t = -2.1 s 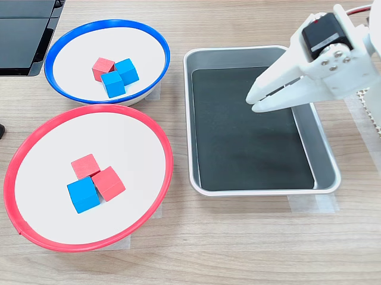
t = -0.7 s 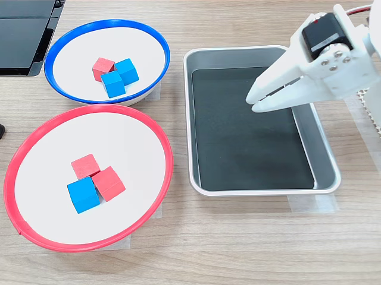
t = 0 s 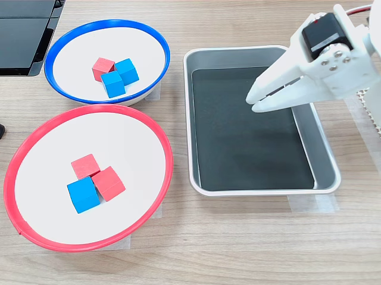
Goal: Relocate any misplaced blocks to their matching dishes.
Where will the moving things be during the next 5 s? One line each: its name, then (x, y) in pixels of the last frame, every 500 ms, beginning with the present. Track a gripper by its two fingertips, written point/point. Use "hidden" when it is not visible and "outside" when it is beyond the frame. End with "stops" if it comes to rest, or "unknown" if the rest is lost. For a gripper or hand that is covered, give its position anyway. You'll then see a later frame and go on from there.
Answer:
red cube: (103, 69) (103, 69) (103, 69) (103, 69) (103, 69) (103, 69) (103, 69) (103, 69) (103, 70) (106, 69) (107, 61)
gripper: (257, 91)/(257, 91) (257, 93)/(257, 92) (250, 67)/(250, 67) (160, 27)/(159, 27) outside (110, 1)/(99, 6) (106, 22)/(93, 31) (97, 45)/(83, 57) (107, 54)/(95, 67) (110, 62)/(102, 73) (112, 64)/(111, 65)

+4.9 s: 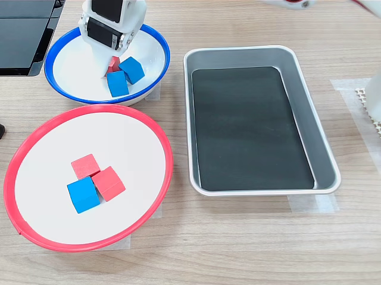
red cube: (110, 67) (95, 34) (97, 110) (117, 147) (118, 149) (117, 153) (117, 157) (116, 162) (116, 162) (118, 162) (120, 162)
gripper: (111, 63)/(109, 65) (93, 28)/(92, 29) (98, 107)/(98, 107) (115, 141)/(115, 142) (116, 135)/(110, 144) (91, 113)/(83, 128) (45, 123)/(50, 143) (61, 162)/(68, 183) (75, 177)/(83, 199) (74, 170)/(82, 191) (79, 173)/(87, 194)

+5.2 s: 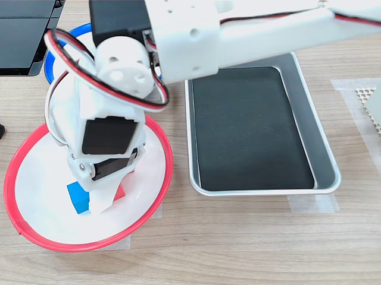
blue cube: (83, 195) (83, 195) (78, 190) (77, 192) (69, 174) (69, 83) (81, 38) (94, 51) (107, 64) (112, 69) (112, 69)
gripper: (82, 173)/(90, 193) (87, 175)/(94, 193) (85, 177)/(88, 184) (87, 177)/(87, 178) (76, 175)/(77, 176) (79, 60)/(79, 61) (91, 25)/(90, 25) (97, 55)/(97, 55) (104, 58)/(100, 67) (92, 16)/(87, 24) (198, 47)/(198, 47)

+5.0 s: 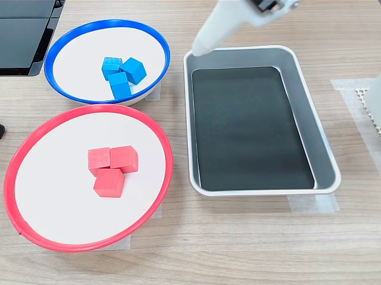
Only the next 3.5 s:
gripper: (198, 47)/(198, 47) (243, 60)/(243, 60) (259, 73)/(258, 73) (265, 84)/(264, 84) (265, 94)/(265, 93) stops

